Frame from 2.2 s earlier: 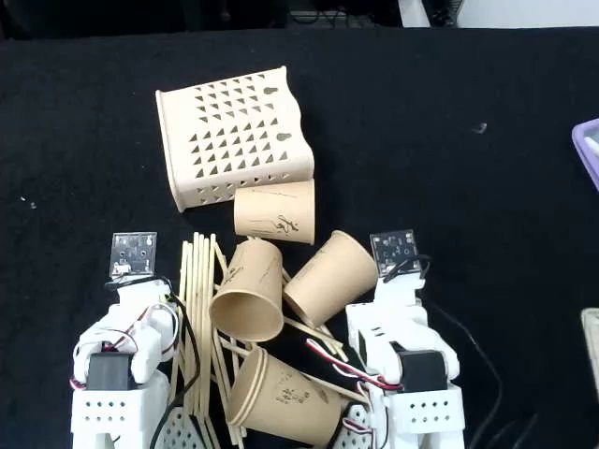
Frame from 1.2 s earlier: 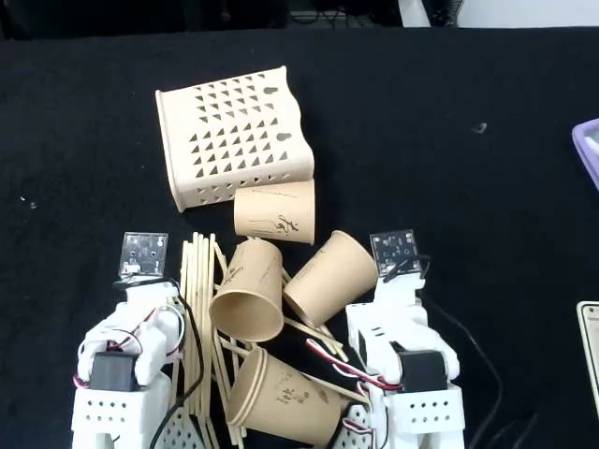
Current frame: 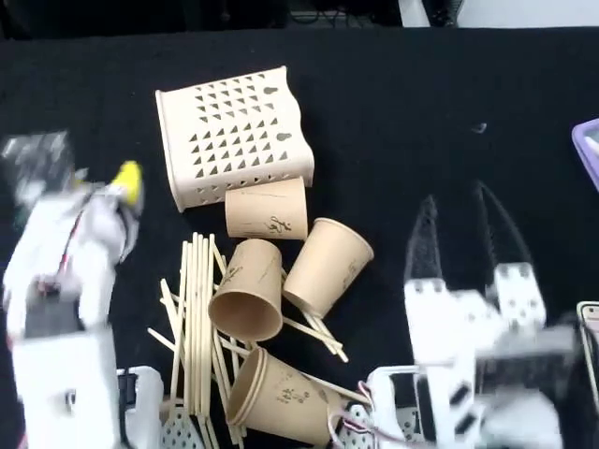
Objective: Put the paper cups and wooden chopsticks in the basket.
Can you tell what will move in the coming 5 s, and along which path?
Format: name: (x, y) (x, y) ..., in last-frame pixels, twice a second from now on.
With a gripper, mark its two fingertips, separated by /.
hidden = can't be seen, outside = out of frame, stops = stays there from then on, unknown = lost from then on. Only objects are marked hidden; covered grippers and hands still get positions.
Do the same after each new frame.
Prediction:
beige perforated basket: (234, 138) (234, 138) (219, 132) (160, 128) (118, 126) (124, 126) (170, 132) (215, 142) (200, 140) (201, 140) (206, 147)
brown paper cup: (268, 210) (268, 210) (265, 216) (264, 214) (264, 212) (264, 213) (266, 215) (269, 217) (269, 215) (269, 211) (274, 224)
brown paper cup: (327, 267) (327, 267) (327, 267) (327, 267) (327, 267) (327, 267) (329, 270) (341, 280) (353, 288) (353, 286) (363, 298)
brown paper cup: (249, 292) (249, 292) (249, 292) (249, 292) (250, 292) (250, 292) (250, 292) (250, 292) (250, 292) (250, 292) (258, 303)
left gripper: (131, 163)/(23, 210) (173, 152)/(131, 146) (159, 146)/(145, 133) (81, 131)/(64, 123) (53, 110)/(29, 113) (108, 104)/(83, 112) (159, 127)/(140, 126) (189, 133)/(168, 129) (164, 120)/(135, 123) (164, 138)/(136, 147) (167, 159)/(148, 164)
right gripper: (430, 196)/(479, 182) (370, 178)/(412, 175) (336, 196)/(372, 192) stops

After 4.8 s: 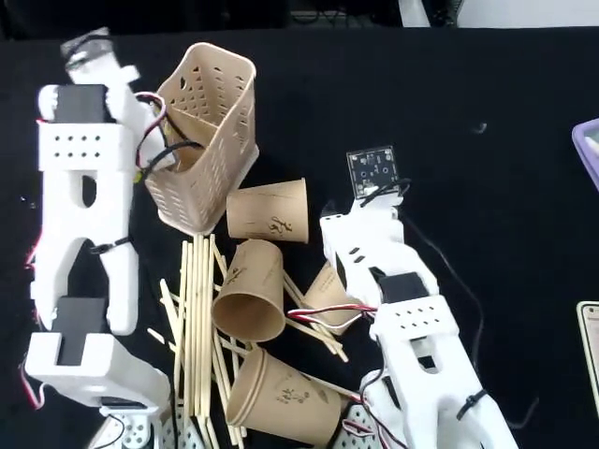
beige perforated basket: (203, 140) (211, 157) (217, 171) stops
brown paper cup: (269, 211) (283, 243) (295, 267) (295, 266) (293, 265) (289, 267) (288, 272) (281, 275) (290, 265) (318, 221) (318, 160)
brown paper cup: (353, 286) (378, 315) (399, 339) stops
brown paper cup: (250, 292) (270, 320) (290, 344) (312, 347) (323, 349) (319, 349) (317, 351) stops
nested pair of paper cups: (283, 398) (283, 412) (284, 423) stops
left gripper: (168, 164)/(150, 170) (166, 151)/(145, 155) (160, 136)/(134, 139) (139, 117)/(100, 125) (119, 134)/(78, 145) (102, 205)/(75, 215) (104, 231)/(82, 240) (105, 234)/(84, 243) (107, 235)/(86, 244) (108, 235)/(88, 242) (110, 236)/(93, 238)
right gripper: (330, 200)/(365, 195) (338, 199)/(373, 194) (347, 198)/(383, 193) (365, 198)/(404, 192) (358, 212)/(397, 203) (313, 246)/(347, 230) (306, 260)/(338, 243) (302, 277)/(326, 260) (304, 276)/(317, 266) (313, 252)/(323, 243) (307, 199)/(316, 190)

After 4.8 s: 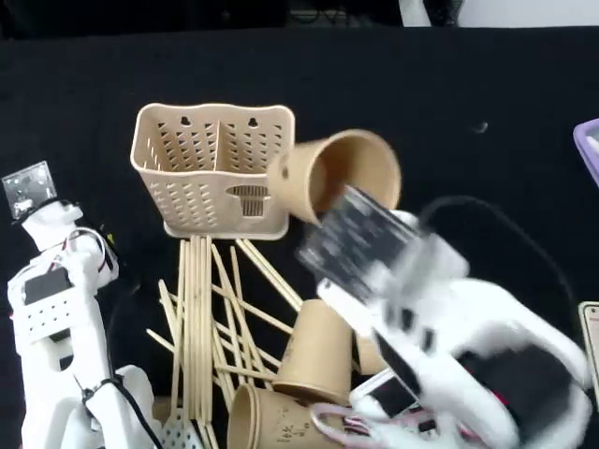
brown paper cup: (335, 178) (293, 134) (265, 132) (250, 152) stops
brown paper cup: (402, 338) (402, 338) (402, 338) (402, 338) (402, 338) (402, 338) (400, 337) (442, 300) (426, 189) (314, 114) (261, 108)
brown paper cup: (314, 354) (314, 354) (314, 354) (314, 354) (314, 354) (314, 354) (314, 353) (322, 354) (339, 353) stops
right gripper: (326, 221)/(335, 211) (279, 167)/(288, 158) (255, 139)/(272, 128) (280, 151)/(310, 136) (410, 248)/(445, 235) (416, 314)/(449, 311) (424, 329)/(446, 329) (459, 310)/(471, 306) (424, 223)/(436, 215) (299, 145)/(310, 136) (241, 131)/(251, 123)

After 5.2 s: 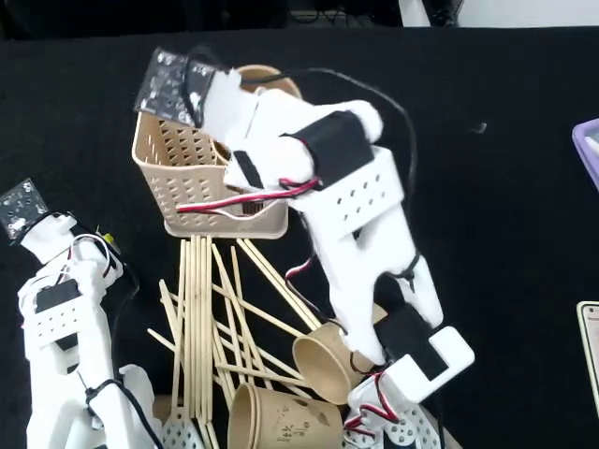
brown paper cup: (256, 115) (252, 132) (249, 146) stops
brown paper cup: (342, 352) (342, 352) (343, 350) (347, 344) (352, 337) (358, 318) (367, 247) (291, 157) (239, 126) (243, 129) (248, 139)
nested pair of paper cups: (284, 423) (284, 423) (284, 422) (284, 421) (284, 419) (284, 415) (285, 405) stops
right gripper: (237, 136)/(247, 128) (239, 159)/(261, 143) (248, 187)/(278, 165) (287, 235)/(310, 218) (325, 282)/(341, 271) (362, 306)/(373, 300) (395, 239)/(406, 234) (327, 127)/(339, 122) (269, 97)/(281, 92) (269, 100)/(282, 94) (274, 119)/(301, 107)

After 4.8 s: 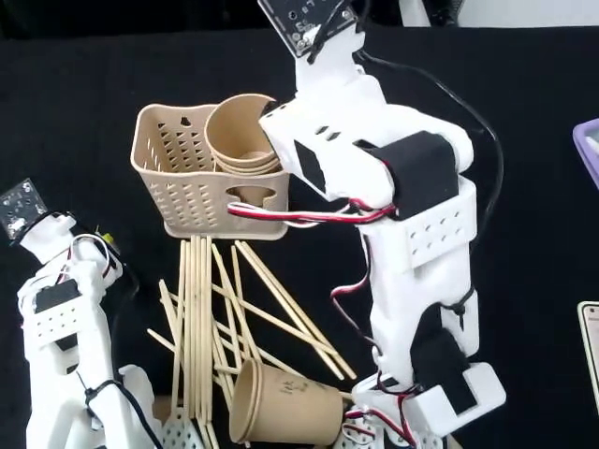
nested pair of paper cups: (285, 405) (285, 405) (285, 405) (285, 405) (285, 402) (301, 366) (324, 273) (272, 147) (243, 123) (245, 128) (247, 130)
left gripper: (109, 236)/(95, 234) (109, 236)/(95, 234) (109, 236)/(95, 234) (109, 236)/(95, 234) (109, 236)/(95, 234) (101, 233)/(88, 232) (95, 231)/(83, 229) stops
right gripper: (269, 103)/(293, 94) (283, 143)/(314, 126) (262, 276)/(285, 256) (244, 384)/(260, 363) (248, 385)/(259, 370) (295, 341)/(303, 332) (347, 250)/(357, 243) (300, 112)/(312, 107) (268, 95)/(279, 90) (259, 101)/(270, 94) (254, 106)/(272, 97)

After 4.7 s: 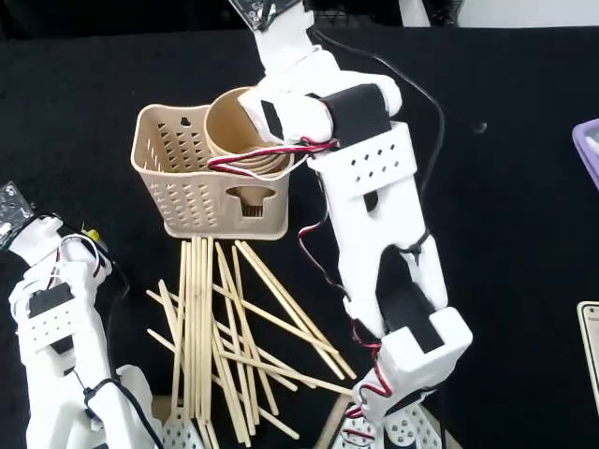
pair of wooden chopsticks: (295, 309) (295, 309) (295, 309) (295, 309) (295, 309) (295, 309) (295, 309) (295, 309) (298, 308) (301, 307) (307, 305)
right gripper: (256, 103)/(269, 94) (252, 109)/(274, 99) (248, 115)/(279, 103) (232, 111)/(265, 98) (221, 110)/(243, 94) (234, 129)/(256, 111) (268, 292)/(291, 274) (275, 338)/(296, 323) (294, 338)/(315, 323) (313, 337)/(334, 323) (310, 328)/(327, 313)

